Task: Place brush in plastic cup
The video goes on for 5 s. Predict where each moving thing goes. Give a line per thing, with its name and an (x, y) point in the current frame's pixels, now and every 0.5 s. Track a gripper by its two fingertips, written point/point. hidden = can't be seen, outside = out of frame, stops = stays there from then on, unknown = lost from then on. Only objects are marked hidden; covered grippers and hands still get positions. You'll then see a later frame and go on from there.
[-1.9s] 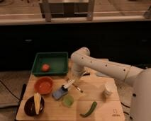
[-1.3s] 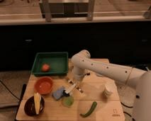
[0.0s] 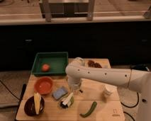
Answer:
white dish brush: (68, 100) (67, 102) (67, 102) (67, 102) (67, 102) (66, 104) (65, 105) (65, 105) (65, 105) (63, 98) (63, 98)
robot's right gripper: (73, 95)/(72, 95) (72, 97)/(71, 97) (72, 97)/(71, 96) (73, 96)/(71, 96) (72, 96)/(71, 96) (72, 98)/(70, 97) (71, 100)/(70, 99) (73, 102)/(66, 98) (78, 104)/(63, 95) (78, 104)/(63, 94) (78, 103)/(63, 94)

